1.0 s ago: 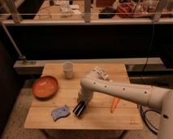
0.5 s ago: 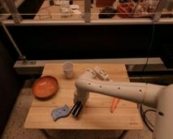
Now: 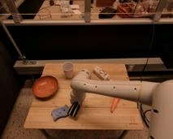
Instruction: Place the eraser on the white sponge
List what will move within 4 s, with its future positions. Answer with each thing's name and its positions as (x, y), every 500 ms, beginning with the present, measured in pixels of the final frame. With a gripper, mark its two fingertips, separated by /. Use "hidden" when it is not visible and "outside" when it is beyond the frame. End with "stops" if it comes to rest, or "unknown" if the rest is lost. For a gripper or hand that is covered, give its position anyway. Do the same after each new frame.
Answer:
black and white striped eraser: (74, 109) (71, 109) (69, 109) (67, 109) (66, 109) (64, 110) (63, 110) (62, 110) (61, 110)
blue sponge: (61, 113) (61, 113) (61, 113) (60, 113) (60, 113) (59, 113) (58, 113) (56, 113) (56, 113)
robot's right gripper: (78, 105)/(75, 104) (74, 105)/(72, 104) (72, 105)/(69, 104) (70, 105)/(67, 104) (68, 105)/(65, 104) (71, 105)/(60, 104) (70, 105)/(58, 105) (70, 105)/(57, 105) (69, 105)/(56, 105)

